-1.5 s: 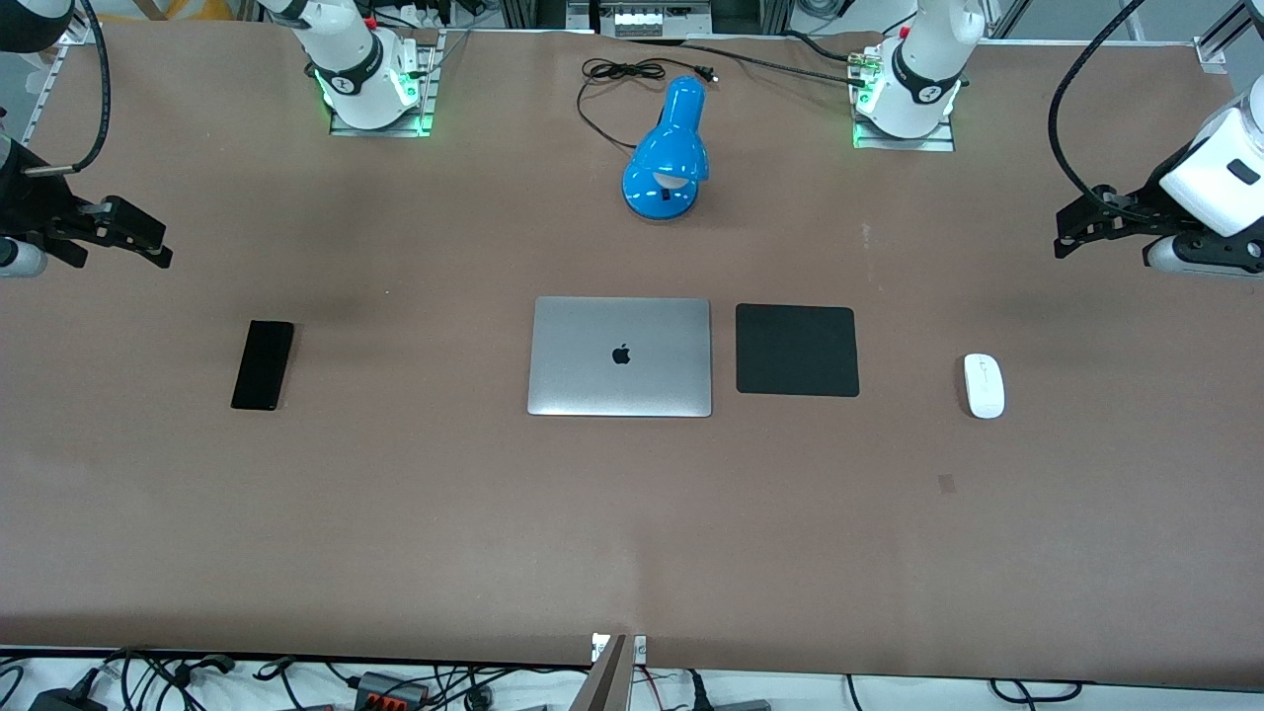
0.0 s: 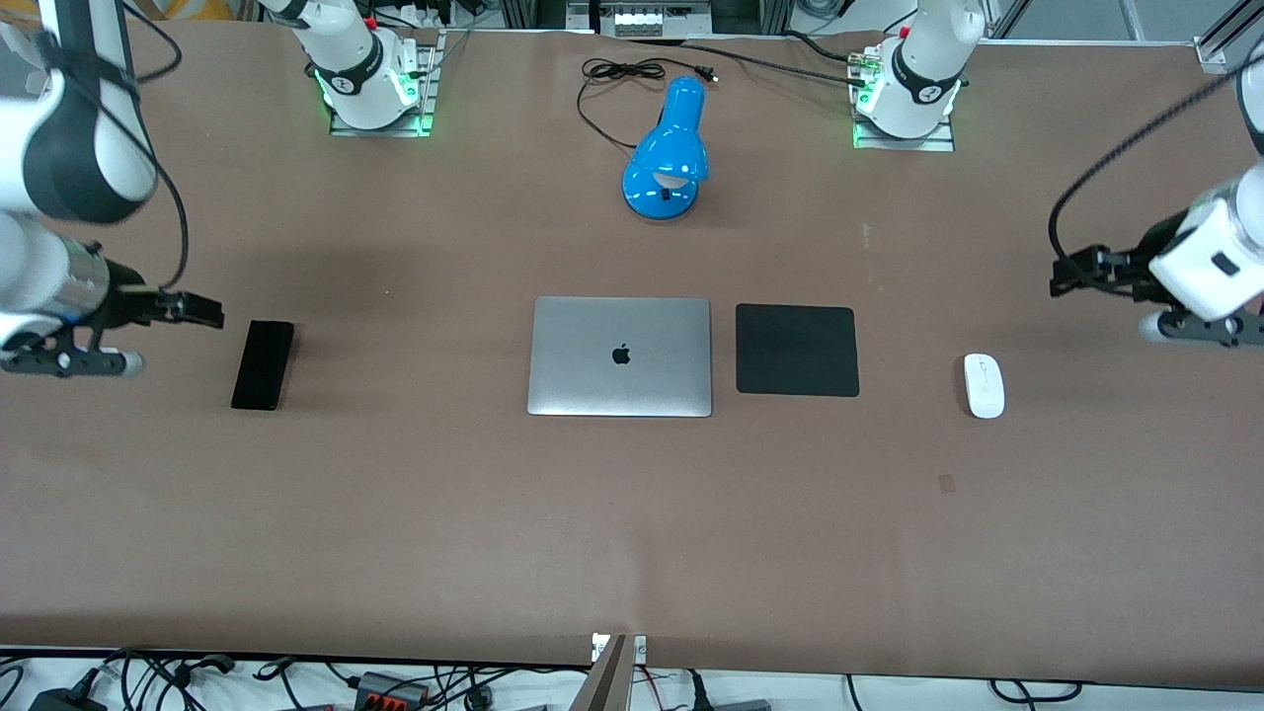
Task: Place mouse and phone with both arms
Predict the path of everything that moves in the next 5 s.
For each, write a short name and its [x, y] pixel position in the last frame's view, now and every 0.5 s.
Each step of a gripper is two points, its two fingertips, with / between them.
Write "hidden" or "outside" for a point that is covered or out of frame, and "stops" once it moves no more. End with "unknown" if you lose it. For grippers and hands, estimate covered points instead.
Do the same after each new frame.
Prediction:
black smartphone: [263, 365] [263, 365] [263, 365] [263, 365] [263, 365] [263, 365] [263, 365] [268, 372] [318, 372] [376, 368] [434, 363]
white computer mouse: [984, 385] [984, 385] [984, 385] [984, 385] [984, 385] [984, 385] [984, 385] [987, 392] [1024, 380] [1008, 368] [947, 359]
robot's left gripper: [1053, 291]/[1128, 297] [1020, 369]/[1088, 374] [986, 396]/[1042, 398] [970, 390]/[1023, 395] [962, 382]/[1013, 387] [956, 385]/[1006, 389] [962, 390]/[995, 392] [964, 392]/[997, 395] [991, 388]/[1026, 392] [1047, 357]/[1088, 363] [961, 345]/[1003, 352]
robot's right gripper: [151, 319]/[218, 322] [180, 359]/[238, 364] [215, 358]/[266, 363] [227, 360]/[277, 364] [235, 366]/[284, 371] [237, 367]/[286, 371] [243, 368]/[283, 372] [247, 375]/[288, 377] [286, 380]/[329, 377] [366, 376]/[408, 376] [444, 364]/[484, 366]

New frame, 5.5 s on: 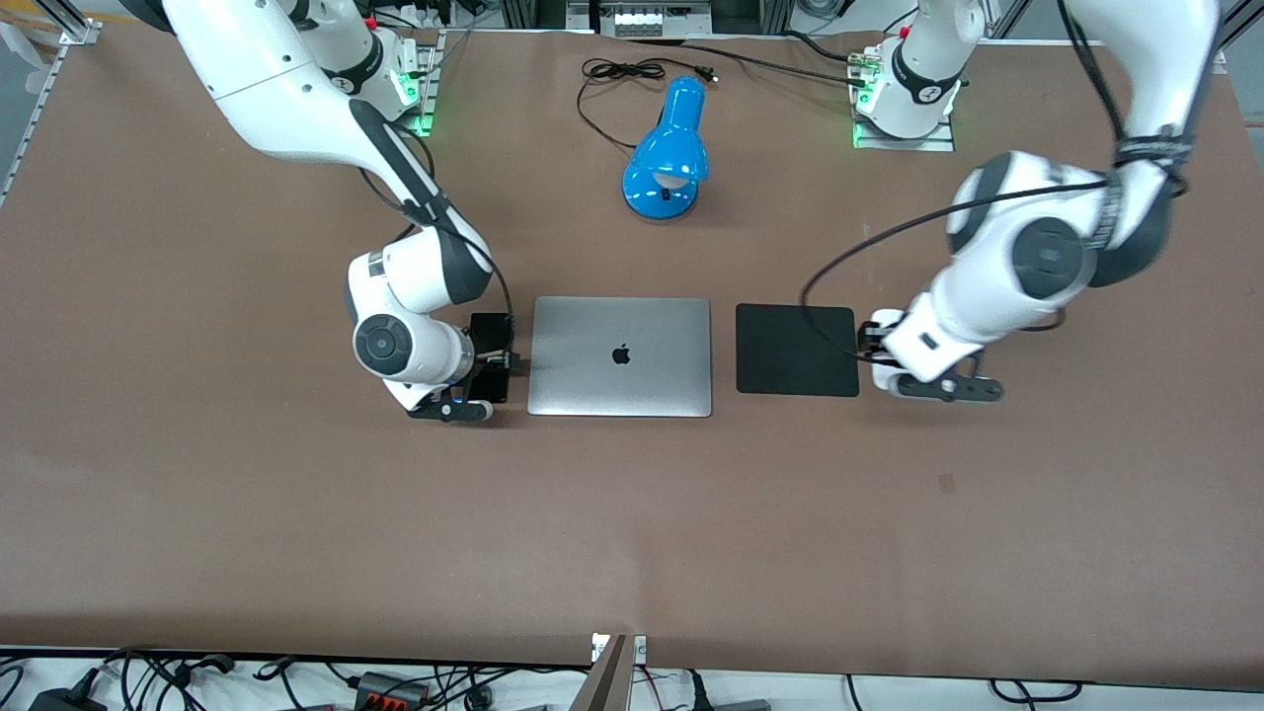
white computer mouse: [889, 350] [839, 354] [815, 354] stops
robot's left gripper: [868, 352]/[908, 354] [815, 356]/[851, 357] [793, 351]/[827, 352] [795, 355]/[828, 355] [793, 356]/[826, 356] [783, 356]/[834, 356] [798, 373]/[852, 373] [840, 381]/[900, 381] [855, 369]/[920, 372] [920, 361]/[990, 363] [980, 315]/[1054, 319]
robot's right gripper: [466, 362]/[505, 363] [468, 363]/[507, 362] [459, 368]/[508, 368] [433, 381]/[488, 381] [356, 395]/[419, 392] [287, 385]/[356, 386] [200, 367]/[274, 370] [62, 332]/[146, 336] [70, 304]/[151, 309] [73, 254]/[155, 259] [75, 257]/[155, 262]

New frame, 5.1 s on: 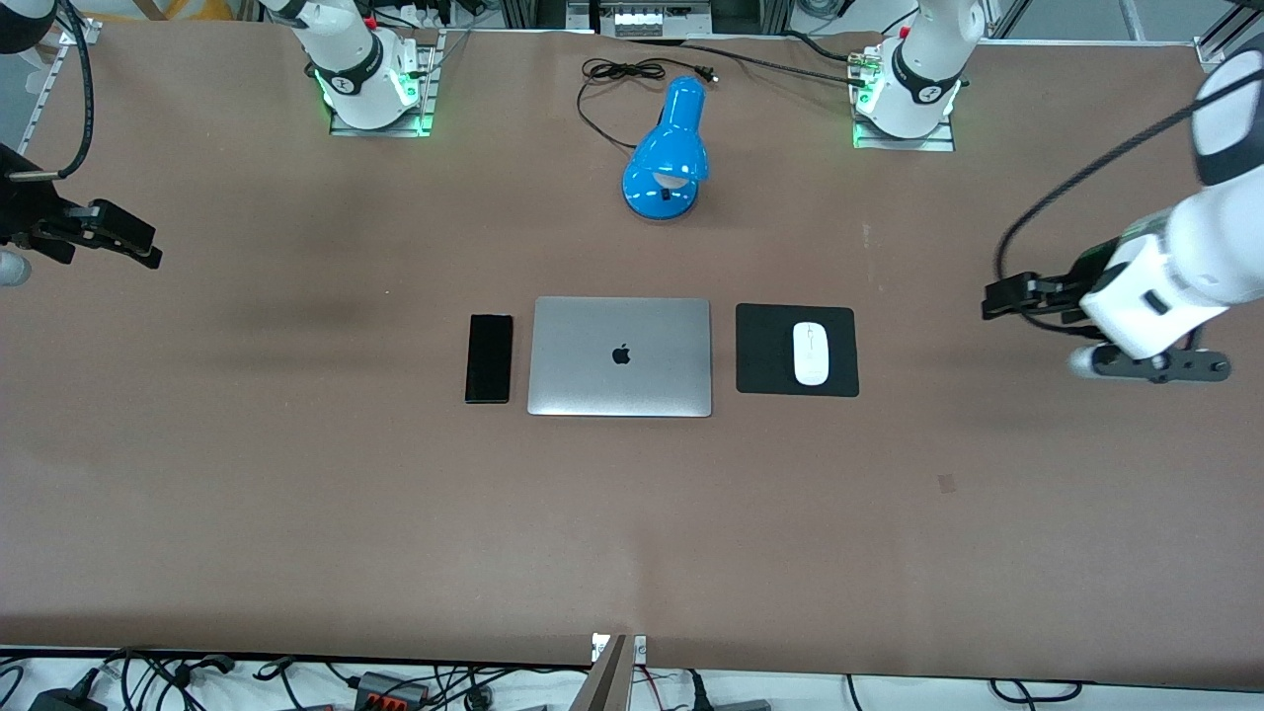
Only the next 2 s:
robot's left gripper: [987, 311]/[1059, 315] [1033, 290]/[1108, 292] [1032, 277]/[1110, 281] [1039, 277]/[1117, 281] [1034, 260]/[1113, 266]

